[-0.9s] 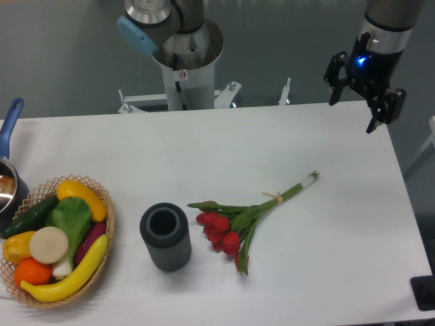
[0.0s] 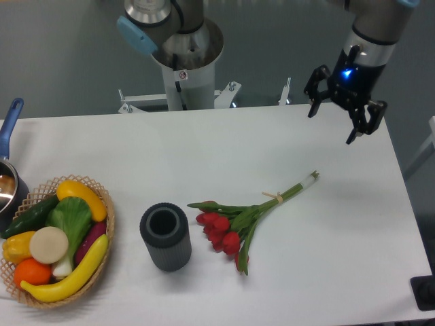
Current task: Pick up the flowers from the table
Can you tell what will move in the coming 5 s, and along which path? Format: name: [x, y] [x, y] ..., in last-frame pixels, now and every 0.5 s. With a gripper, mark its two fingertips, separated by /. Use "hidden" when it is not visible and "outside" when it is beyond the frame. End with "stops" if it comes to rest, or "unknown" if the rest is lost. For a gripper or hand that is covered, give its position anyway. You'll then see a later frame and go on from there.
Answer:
red tulip bouquet: [247, 217] [247, 217] [247, 217] [247, 217] [247, 217] [247, 217] [247, 217] [245, 217] [249, 219] [266, 215] [286, 195]
gripper: [349, 140]/[313, 116] [314, 157]/[283, 131] [293, 192]/[263, 167] [279, 214]/[251, 189] [271, 224]/[245, 199] [266, 219]/[241, 195] [264, 220]/[240, 198] [258, 215]/[247, 205] [260, 215]/[252, 208] [285, 208]/[275, 202] [302, 195]/[288, 188]

